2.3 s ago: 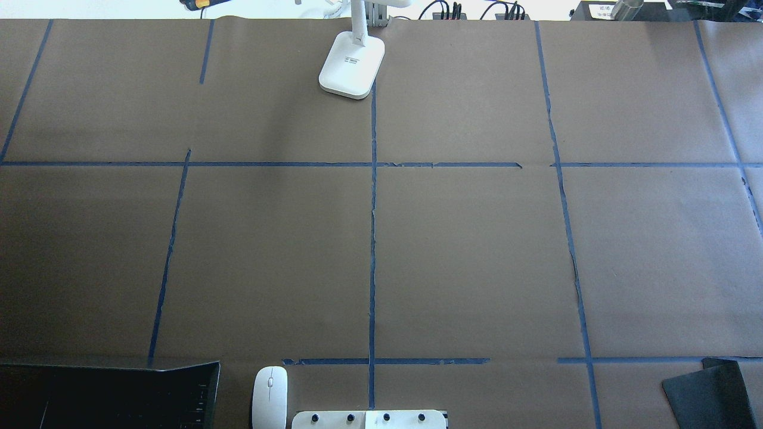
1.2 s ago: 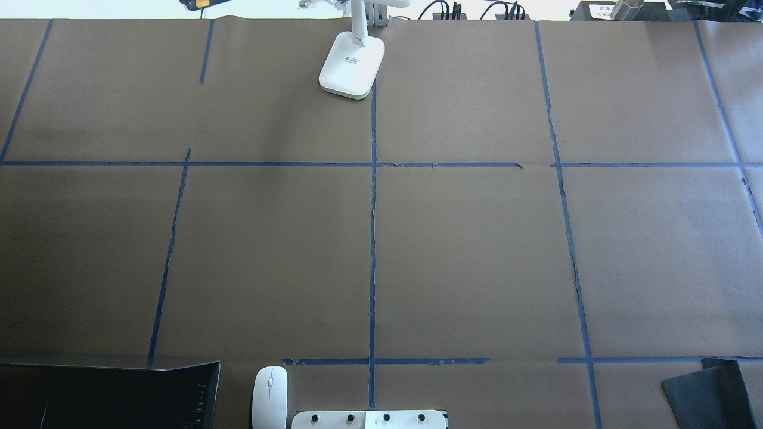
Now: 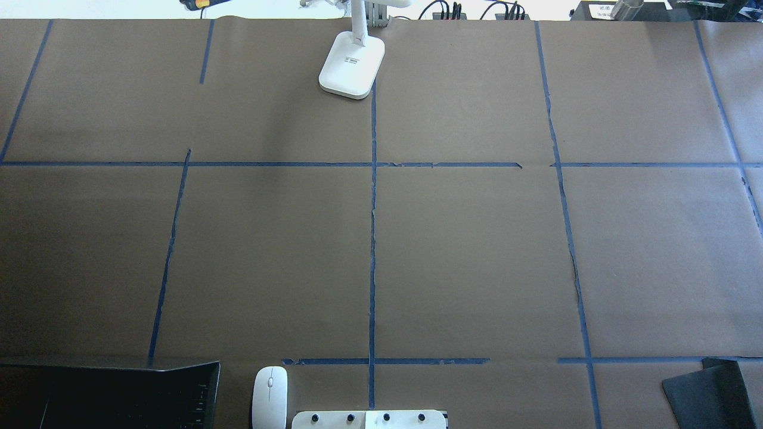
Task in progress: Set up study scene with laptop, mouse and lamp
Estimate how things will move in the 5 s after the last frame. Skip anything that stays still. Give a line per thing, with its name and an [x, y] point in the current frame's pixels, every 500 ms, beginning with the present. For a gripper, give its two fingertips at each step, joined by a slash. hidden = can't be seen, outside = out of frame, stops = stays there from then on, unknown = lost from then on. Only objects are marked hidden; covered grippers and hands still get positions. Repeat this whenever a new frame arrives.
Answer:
grey laptop: [107, 399] [107, 399] [107, 399] [107, 399] [107, 399] [107, 400] [113, 385] [125, 349] [137, 312] [170, 274] [248, 231]
robot's left gripper: outside outside/[28, 270] outside/[60, 299] [41, 385]/[90, 327] [45, 400]/[86, 338] [59, 377]/[75, 347] [58, 346]/[60, 342] [30, 302]/[31, 298] [52, 259]/[53, 255] [129, 181]/[130, 178] [221, 125]/[221, 122]

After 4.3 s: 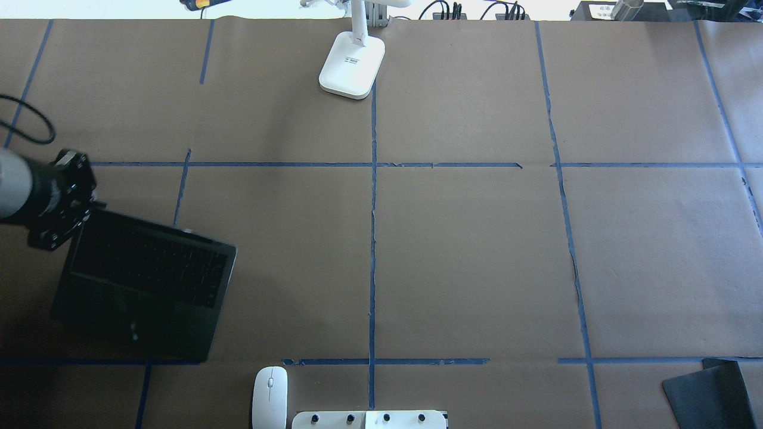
grey laptop: [145, 287] [223, 245] [301, 202] [349, 193] [362, 200] stops
robot's left gripper: [101, 207]/[102, 204] [190, 138]/[191, 136] [287, 115]/[287, 113] [349, 134]/[348, 131] [362, 142]/[362, 140] [365, 136]/[365, 134] [364, 140]/[365, 127] [347, 159]/[358, 109] [303, 183]/[325, 130] [266, 228]/[302, 180] [248, 240]/[289, 198]
robot's right gripper: outside outside outside outside outside outside outside outside outside [740, 259]/outside [701, 305]/[746, 313]

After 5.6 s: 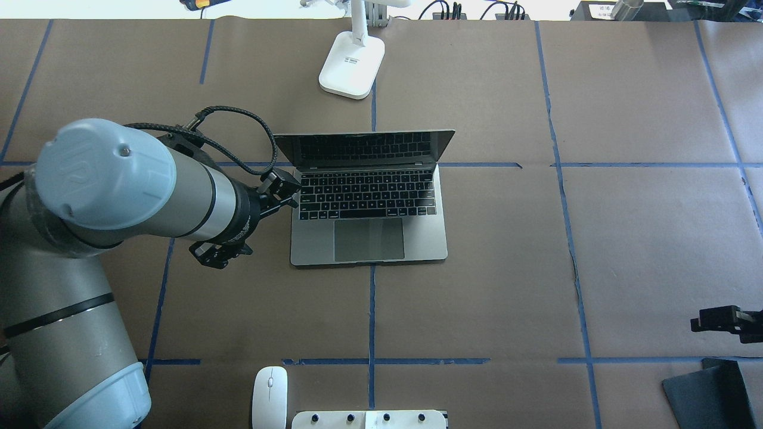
black mouse pad: [711, 398] [711, 398] [711, 398] [686, 388] [659, 378] [632, 367] [583, 314] [529, 251] [491, 208] [484, 203] [484, 203]
robot's left gripper: [253, 251]/[294, 210] [253, 256]/[295, 214] [253, 256]/[295, 214] [252, 256]/[294, 214] [250, 254]/[293, 211] [233, 261]/[276, 217] [210, 272]/[255, 230] [192, 329]/[246, 301] [192, 371]/[250, 354] [200, 385]/[257, 376] [219, 389]/[271, 390]
robot's right gripper: [700, 333]/[745, 343] [719, 354]/[761, 362] [715, 370]/[755, 376] [717, 378]/[745, 382] [723, 379]/[726, 379] [674, 348]/[675, 348] [592, 270]/[593, 270] [540, 203]/[541, 203] [515, 175]/[515, 175] [508, 170]/[509, 170] [503, 154]/[525, 166]

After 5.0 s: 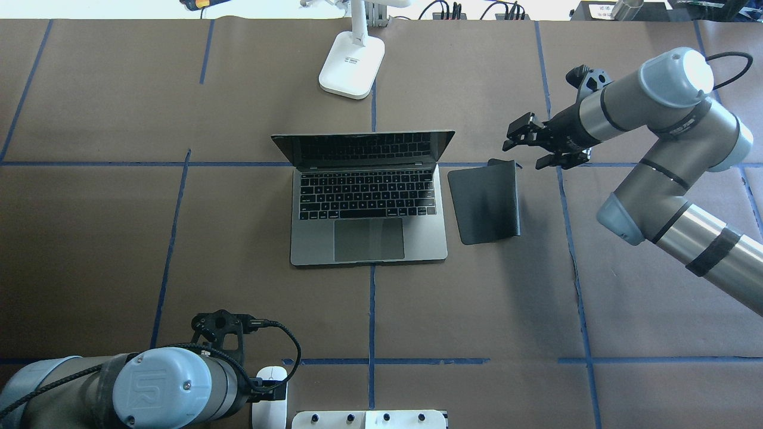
white computer mouse: [269, 398] [269, 398] [269, 398] [269, 398] [268, 398] [276, 386] [301, 356] [339, 318] [401, 280] [466, 240] [486, 220]
robot's left gripper: [220, 389]/[272, 390] [237, 388]/[287, 389] [249, 388]/[298, 389] [247, 387]/[296, 388] [255, 387]/[289, 388] [260, 381]/[290, 381] [286, 344]/[317, 345] [341, 293]/[372, 295] [404, 256]/[434, 257] [458, 225]/[487, 227] [477, 199]/[505, 201]
robot's right gripper: [503, 152]/[528, 165] [523, 136]/[557, 157] [526, 135]/[560, 157] [526, 136]/[560, 157] [526, 136]/[559, 157] [525, 135]/[558, 156] [534, 129]/[568, 151] [585, 120]/[617, 145] [641, 121]/[674, 145] [682, 126]/[717, 148] [684, 130]/[718, 151]

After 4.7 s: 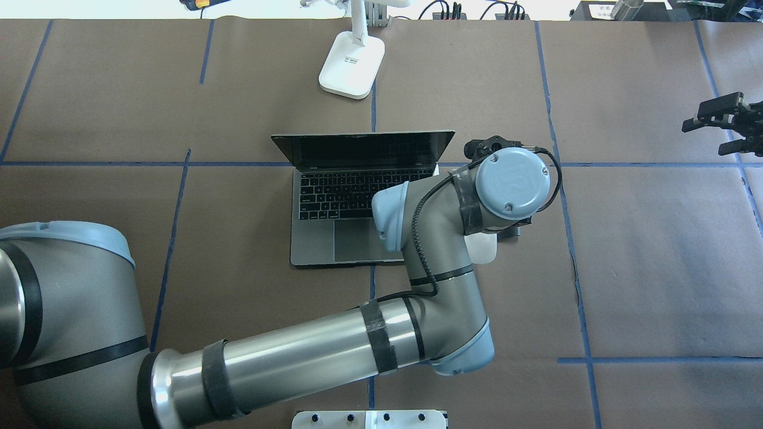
white computer mouse: [479, 231] [491, 213] [494, 208] [496, 204] [500, 202] [497, 198] [491, 195] stops
robot's left gripper: [469, 215]/[498, 217] [477, 189]/[505, 191] [466, 173]/[493, 174] [475, 174]/[501, 175] [486, 192]/[513, 191] [484, 185]/[511, 185] [476, 183]/[509, 182] [477, 180]/[521, 179] [488, 176]/[537, 174] [456, 177]/[510, 174] [375, 175]/[427, 172]
robot's right gripper: [685, 128]/[719, 150] [682, 132]/[716, 152] [680, 134]/[714, 154] [679, 134]/[713, 154] [679, 135]/[713, 156] [678, 136]/[713, 157] [677, 136]/[712, 157] [677, 137]/[712, 157] [679, 138]/[713, 159] [689, 137]/[723, 158] [705, 138]/[739, 160]

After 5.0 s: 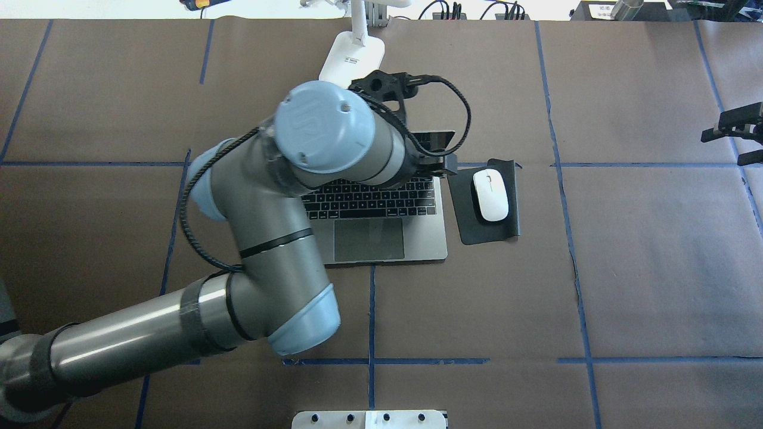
robot's left gripper: [366, 175]/[418, 172] [246, 165]/[294, 169] [122, 142]/[170, 157] outside/[21, 137] outside outside outside outside outside outside outside
robot's right gripper: [708, 139]/[742, 160] [750, 159]/outside outside outside outside outside outside outside outside outside outside

